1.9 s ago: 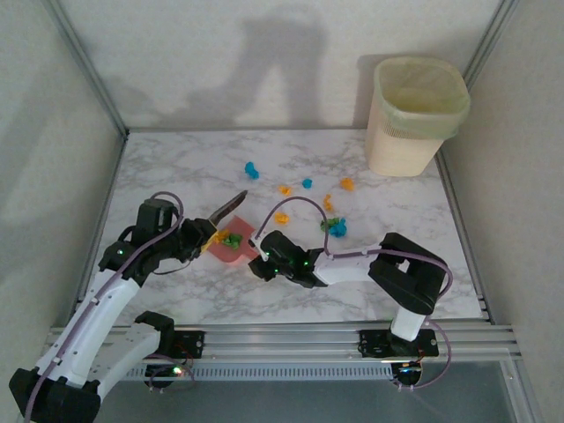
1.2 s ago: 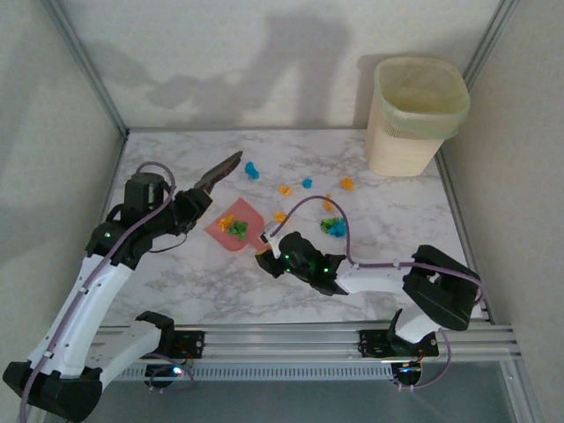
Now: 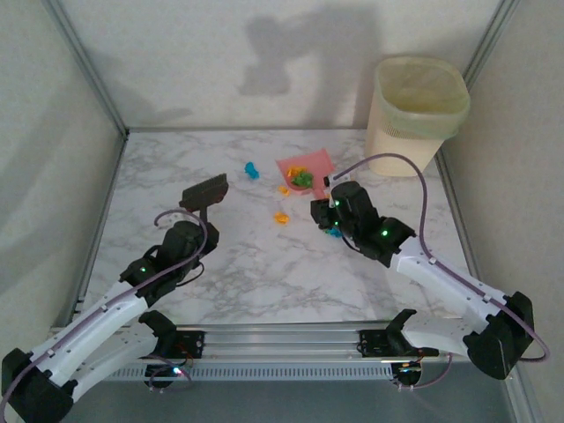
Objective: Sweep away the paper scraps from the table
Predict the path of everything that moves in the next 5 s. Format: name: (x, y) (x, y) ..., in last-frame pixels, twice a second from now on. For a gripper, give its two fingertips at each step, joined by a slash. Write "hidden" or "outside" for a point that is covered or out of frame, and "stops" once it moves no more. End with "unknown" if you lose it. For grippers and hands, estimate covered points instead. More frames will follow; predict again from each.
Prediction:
dark brown hand brush: (204, 196) (209, 192) (209, 194) (206, 192) (197, 190) (192, 191) (191, 190) (183, 190) (160, 192) (145, 198) (150, 198)
pink dustpan: (308, 174) (342, 134) (377, 96) (391, 75) (396, 78) (398, 77) (390, 56) (358, 54) (278, 144) (308, 197) (304, 231)
orange paper scrap: (296, 172) (333, 128) (375, 90) hidden hidden hidden hidden hidden hidden hidden hidden
green paper scrap: (302, 179) (337, 136) (375, 98) hidden hidden hidden hidden hidden hidden hidden hidden
robot's left gripper: (204, 233)/(211, 227) (207, 234)/(215, 230) (208, 234)/(216, 230) (207, 233)/(215, 229) (198, 232)/(206, 228) (196, 233)/(204, 229) (196, 233)/(204, 228) (192, 232)/(199, 227) (175, 235)/(181, 229) (167, 239)/(173, 232) (167, 239)/(174, 232)
robot's right gripper: (316, 203)/(323, 202) (343, 160)/(351, 162) (377, 118)/(384, 122) (387, 89)/(393, 95) (390, 91)/(393, 98) (394, 91)/(395, 100) (407, 75)/(407, 83) (350, 74)/(354, 80) (291, 186)/(298, 184) (322, 228)/(329, 226) (321, 261)/(327, 259)

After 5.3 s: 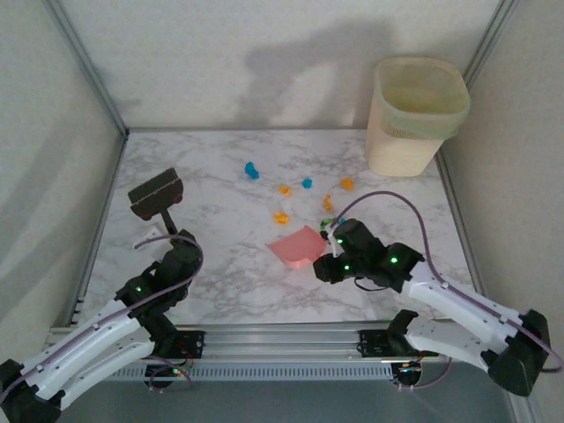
dark brown hand brush: (157, 197) (212, 184) (245, 194) (277, 204) (291, 214) (291, 223) (285, 231) (277, 198) (275, 171) (287, 178) (289, 193)
pink dustpan: (299, 248) (298, 248) (295, 245) (291, 242) (292, 240) stops
orange paper scrap: (281, 218) (281, 218) (281, 218) (281, 218) hidden hidden hidden (284, 231) stops
robot's left gripper: (174, 237)/(182, 231) (214, 222)/(222, 218) (252, 218)/(261, 215) (266, 228)/(275, 226) (274, 237)/(283, 236) (270, 244)/(279, 242) (266, 252)/(274, 250) (249, 225)/(257, 222) (272, 191)/(280, 187) (280, 196)/(288, 192) (276, 214)/(284, 211)

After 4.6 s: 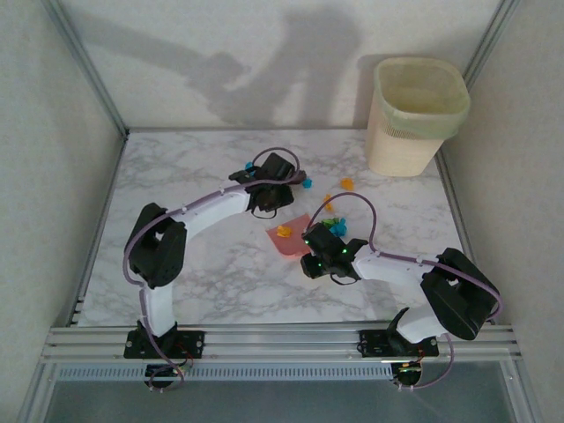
dark brown hand brush: (289, 179) (289, 197) (291, 219) (284, 229) (285, 229) (258, 209) (212, 194) (203, 202) stops
pink dustpan: (292, 237) (292, 237) (293, 237) (293, 236) (293, 236) (293, 235) (293, 235) (295, 234) (303, 227) (315, 194) (351, 121)
orange paper scrap: (284, 231) (284, 231) (285, 231) (285, 242) (287, 246) (287, 246) (287, 246) (289, 244) (294, 235) (307, 208) (341, 131)
orange paper scrap: hidden hidden hidden hidden (286, 237) (286, 235) (287, 235) (288, 234) (293, 225) (303, 195) (336, 119)
robot's left gripper: (278, 200)/(286, 197) (273, 218)/(281, 215) (270, 242)/(278, 240) (265, 254)/(273, 252) (267, 255)/(275, 253) (239, 229)/(248, 226) (208, 238)/(216, 234) stops
robot's right gripper: (307, 265)/(314, 263) (307, 265)/(314, 263) (308, 264)/(314, 262) (308, 264)/(315, 262) (308, 264)/(315, 262) (308, 264)/(315, 262) (308, 264)/(315, 262) (310, 265)/(317, 263) (315, 259)/(322, 257) (323, 229)/(331, 228) (334, 161)/(343, 161)

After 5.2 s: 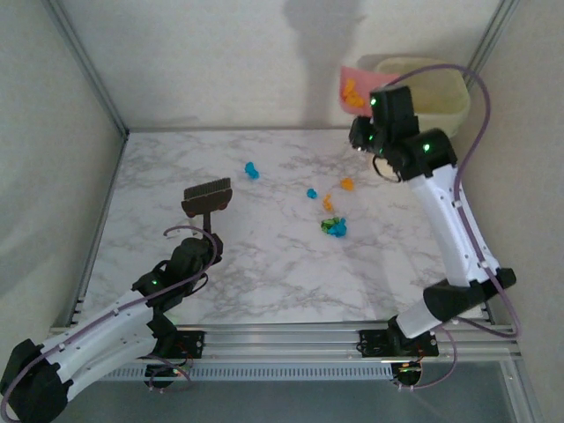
dark brown hand brush: (207, 200) (205, 198) (204, 197) (202, 198) (201, 198) (200, 198) (196, 197) (184, 197) (173, 200) (180, 198) (221, 169)
pink dustpan: (366, 93) (394, 81) (397, 75) (402, 66) (395, 57) (384, 47) (348, 66) (281, 144) (265, 212) (268, 226) (269, 226)
robot's left gripper: (207, 239)/(214, 235) (205, 238)/(212, 234) (204, 238)/(211, 234) (204, 239)/(211, 235) (202, 239)/(210, 235) (201, 238)/(209, 234) (201, 238)/(208, 234) (191, 238)/(199, 233) (178, 240)/(185, 235) (190, 236)/(198, 230) (237, 181)/(244, 175)
robot's right gripper: (359, 130)/(368, 132) (387, 102)/(393, 108) (387, 91)/(388, 99) (390, 88)/(391, 96) (402, 69)/(401, 78) (382, 74)/(381, 83) (354, 65)/(357, 72) (292, 187)/(299, 186) (284, 245)/(291, 240) (286, 251)/(293, 248) (286, 252)/(292, 249)

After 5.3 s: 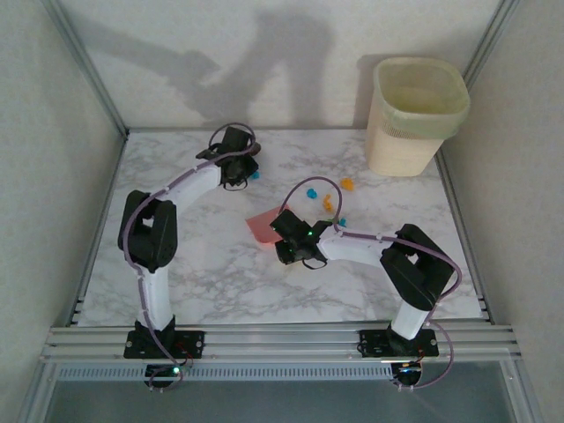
dark brown hand brush: (245, 152) (257, 167) (265, 193) (268, 203) (281, 191) (296, 172) (301, 178) (305, 190) (292, 204) (278, 213) (264, 197)
pink dustpan: (270, 226) (271, 223) (277, 219) (277, 219) (282, 219) (288, 219) (293, 219) (298, 220) (299, 220) (290, 215) (283, 214)
large blue paper scrap: (251, 170) hidden (267, 201) hidden hidden (284, 203) hidden hidden hidden hidden (271, 215)
small blue paper scrap: (311, 193) (311, 193) (311, 193) (311, 193) (311, 193) (311, 193) hidden hidden hidden hidden (279, 223)
robot's left gripper: (245, 173)/(251, 168) (256, 191)/(262, 186) (257, 219)/(264, 214) (258, 229)/(265, 224) (254, 216)/(261, 211) (282, 193)/(290, 189) (291, 201)/(299, 199) (288, 212)/(297, 212) (272, 229)/(281, 228) (259, 240)/(268, 238) (245, 228)/(254, 225)
robot's right gripper: (284, 252)/(290, 250) (285, 249)/(291, 248) (287, 245)/(294, 244) (287, 245)/(293, 244) (287, 245)/(294, 244) (292, 247)/(299, 246) (295, 248)/(302, 249) (299, 249)/(306, 250) (300, 250)/(307, 251) (291, 244)/(298, 244) (286, 243)/(293, 242)

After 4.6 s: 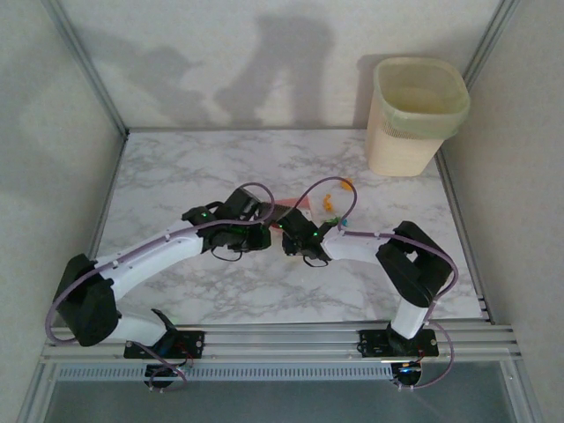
dark brown hand brush: (275, 215) (254, 195) (212, 185) (187, 192) (180, 190) (185, 193) (186, 193) (182, 194) (178, 195) stops
pink dustpan: (287, 214) (282, 215) (279, 214) (284, 198) (299, 161) (366, 87) (404, 77) (396, 63) (386, 62) (370, 109) (354, 156)
large blue paper scrap: hidden (270, 216) (267, 220) (272, 206) (286, 172) (359, 99) hidden hidden hidden hidden hidden
small blue paper scrap: hidden (279, 224) (279, 227) (283, 212) (300, 177) (371, 105) hidden hidden hidden hidden hidden
robot's left gripper: (257, 241)/(266, 240) (241, 223)/(250, 220) (208, 226)/(216, 222) (193, 233)/(200, 228) (191, 234)/(198, 228) (195, 235)/(202, 230) (196, 235)/(202, 230) (190, 234)/(197, 229) stops
robot's right gripper: (289, 243)/(296, 243) (286, 243)/(293, 243) (286, 247)/(292, 246) (292, 237)/(298, 235) (306, 201)/(314, 200) (356, 128)/(364, 132) (393, 98)/(395, 106) (390, 72)/(389, 81) (384, 68)/(383, 77) (391, 56)/(391, 66) (331, 132)/(337, 136)

